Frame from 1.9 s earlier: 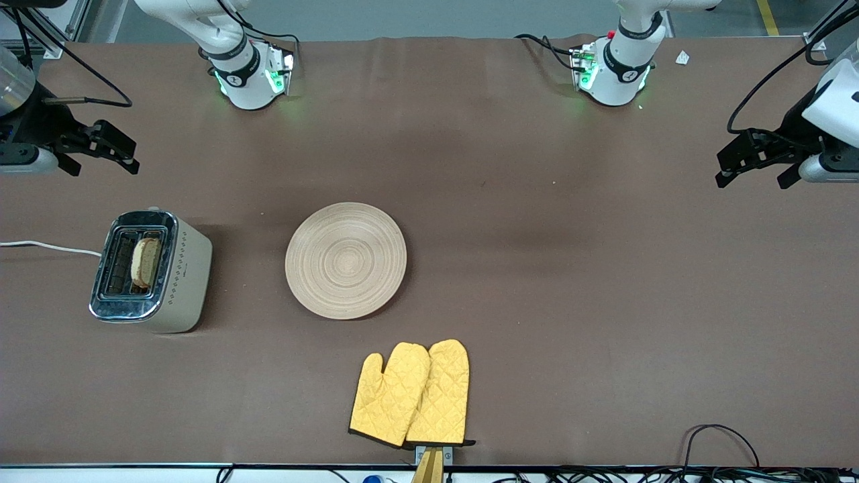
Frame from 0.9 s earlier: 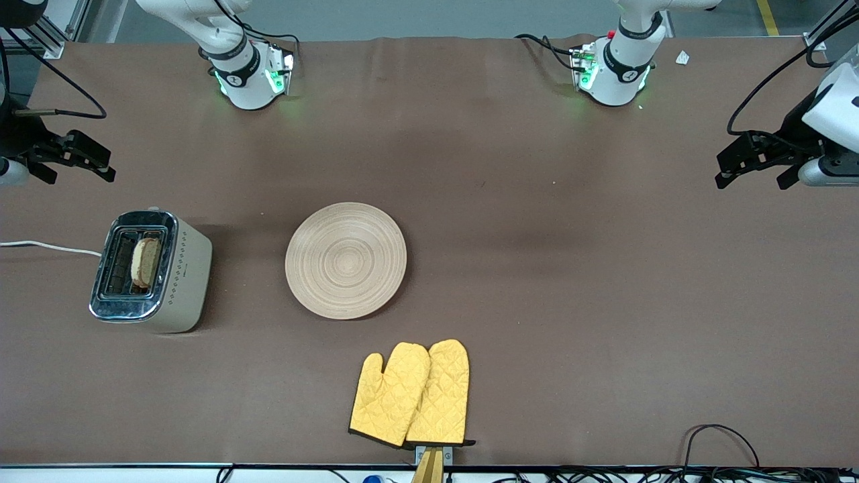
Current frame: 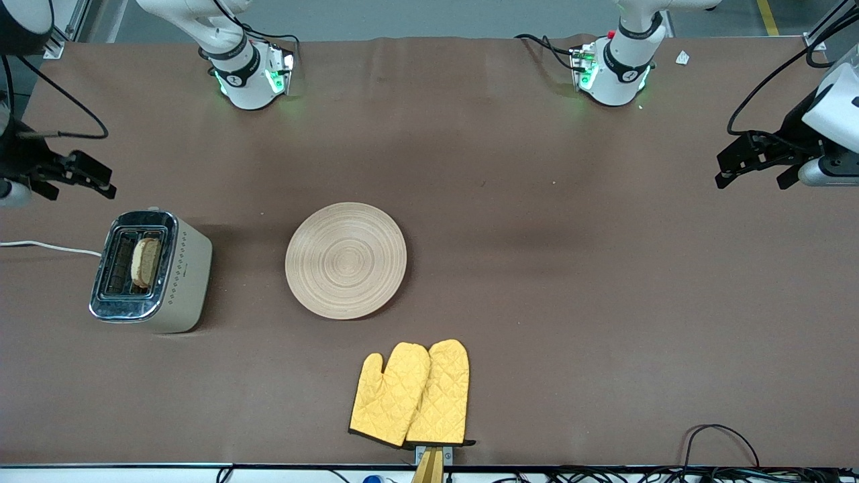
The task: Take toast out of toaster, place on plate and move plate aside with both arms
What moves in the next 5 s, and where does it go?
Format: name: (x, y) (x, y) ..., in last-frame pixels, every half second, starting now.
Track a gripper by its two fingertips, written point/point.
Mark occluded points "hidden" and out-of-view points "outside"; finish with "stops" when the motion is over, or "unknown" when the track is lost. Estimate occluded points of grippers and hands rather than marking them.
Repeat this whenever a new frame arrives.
slice of toast: (149, 264) (149, 264) (149, 264) (149, 264) (147, 265) (141, 259) (173, 243) (294, 252) (350, 251) (345, 257) (330, 263)
robot's left gripper: (720, 184)/(777, 185) (720, 184)/(777, 185) (720, 184)/(777, 185) (720, 184)/(777, 185) (720, 184)/(777, 184) (720, 184)/(777, 184) (721, 184)/(778, 184) (723, 183)/(781, 184) (720, 184)/(778, 185) (715, 185)/(773, 186) (632, 196)/(682, 197)
robot's right gripper: (58, 195)/(111, 194) (81, 238)/(128, 239) (98, 258)/(142, 260) (114, 265)/(155, 266) (127, 263)/(144, 263) (120, 260)/(125, 260) (146, 236)/(151, 235) (289, 249)/(293, 249) (346, 244)/(350, 244) (336, 251)/(339, 251) (306, 260)/(314, 259)

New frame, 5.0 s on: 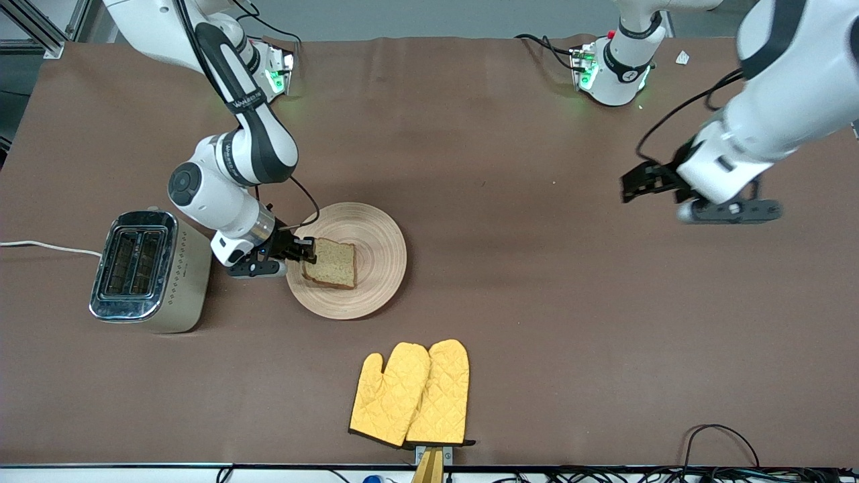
slice of toast: (329, 263) (323, 267) (323, 267) (327, 268) (349, 275) (371, 282) (401, 287) (475, 281) (549, 275) (601, 271) (602, 272)
round wooden plate: (346, 260) (346, 260) (346, 260) (350, 261) (372, 269) (394, 276) (425, 281) (499, 276) (573, 271) (626, 267) (626, 268)
robot's left gripper: (624, 197)/(673, 198) (523, 233)/(561, 233) (440, 267)/(468, 265) (383, 264)/(410, 262) (382, 264)/(396, 265) (389, 270)/(393, 271) (474, 292)/(477, 293) (603, 288)/(604, 291) (675, 279)/(676, 281) (673, 283)/(674, 285) (695, 294)/(704, 306)
robot's right gripper: (304, 261)/(313, 260) (265, 268)/(297, 267) (179, 254)/(217, 251) (59, 194)/(111, 190) (55, 198)/(108, 195) (43, 197)/(97, 196) outside/(53, 192) stops

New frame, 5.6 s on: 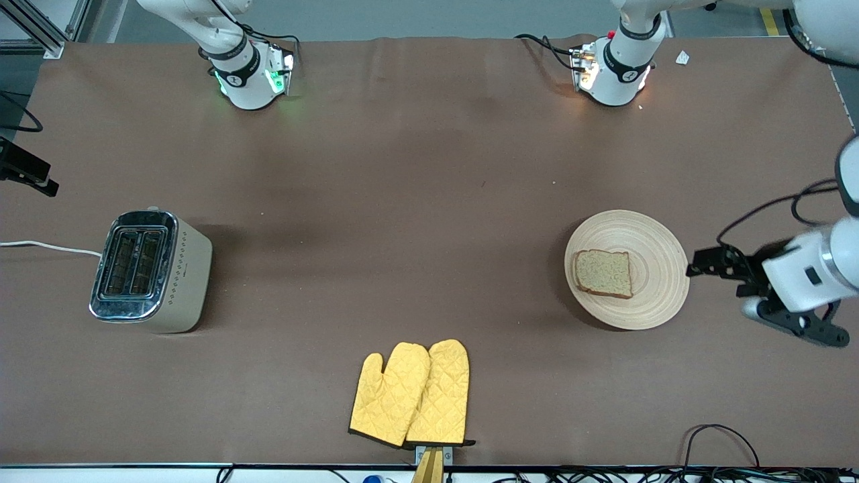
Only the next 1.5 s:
robot's left gripper: (690, 272)/(736, 291) (717, 198)/(781, 207) (701, 184)/(761, 190) (694, 168)/(755, 175)

